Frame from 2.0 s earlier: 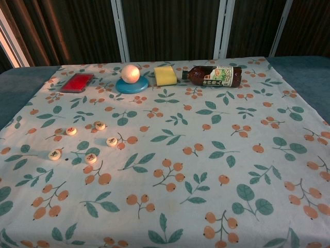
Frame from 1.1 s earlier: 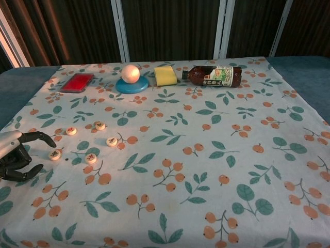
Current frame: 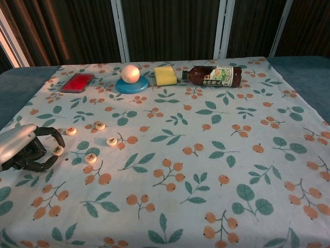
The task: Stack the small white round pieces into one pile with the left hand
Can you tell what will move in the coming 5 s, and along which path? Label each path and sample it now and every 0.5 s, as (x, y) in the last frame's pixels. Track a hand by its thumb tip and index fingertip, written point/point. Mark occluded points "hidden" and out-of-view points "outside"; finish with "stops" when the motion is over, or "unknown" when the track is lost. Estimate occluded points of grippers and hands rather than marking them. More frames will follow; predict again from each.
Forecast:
white round piece with black character: (58, 150) (86, 151) (88, 156) stops
white round piece with red character: (71, 131) hidden (71, 131) (71, 131) (71, 131) (71, 131) (71, 130) (85, 127) (93, 140) (91, 147) (89, 149)
left robot hand: (56, 157)/(63, 146) (84, 159)/(92, 147) (86, 163)/(94, 151) (75, 137)/(82, 124) (70, 132)/(77, 119) (71, 136)/(76, 126) (71, 134)/(76, 126) (85, 132)/(90, 123) (92, 146)/(100, 136) (91, 153)/(98, 144) (88, 155)/(95, 145)

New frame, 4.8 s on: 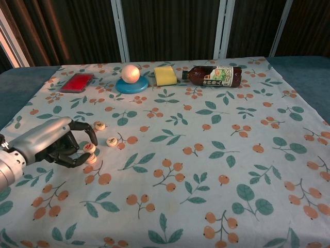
white round piece with black character: (100, 126) (100, 126) (100, 126) (100, 126) (100, 126) (100, 126) (99, 126) (107, 122) (100, 130) (93, 141) (91, 143)
left robot hand: (89, 154)/(96, 145) (87, 156)/(94, 146) (87, 154)/(96, 142) (92, 123)/(98, 111) (103, 128)/(107, 118) (102, 130)/(105, 122) (101, 131)/(103, 123) (108, 126)/(112, 118) (100, 134)/(106, 127) (93, 146)/(99, 138) (91, 148)/(97, 140)

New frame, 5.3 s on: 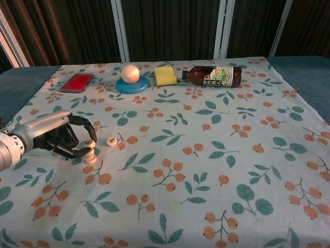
left robot hand: (90, 149)/(95, 141) (88, 151)/(94, 143) (92, 139)/(101, 126) (106, 127)/(113, 115) (113, 136)/(119, 125) (111, 139)/(117, 127) (111, 143)/(117, 131) (112, 147)/(117, 134) (111, 148)/(116, 137) (110, 148)/(113, 137) (110, 146)/(113, 136)

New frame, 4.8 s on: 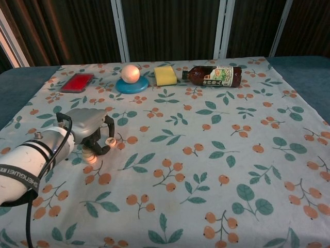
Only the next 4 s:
white round piece with black character: (110, 142) (114, 139) (106, 121) (88, 138) (88, 142) stops
left robot hand: (109, 147)/(111, 137) (112, 145)/(115, 134) (104, 127)/(108, 116) (85, 144)/(90, 133) (85, 148)/(90, 136) (84, 148)/(90, 137) (82, 147)/(89, 137) (82, 136)/(93, 119) outside

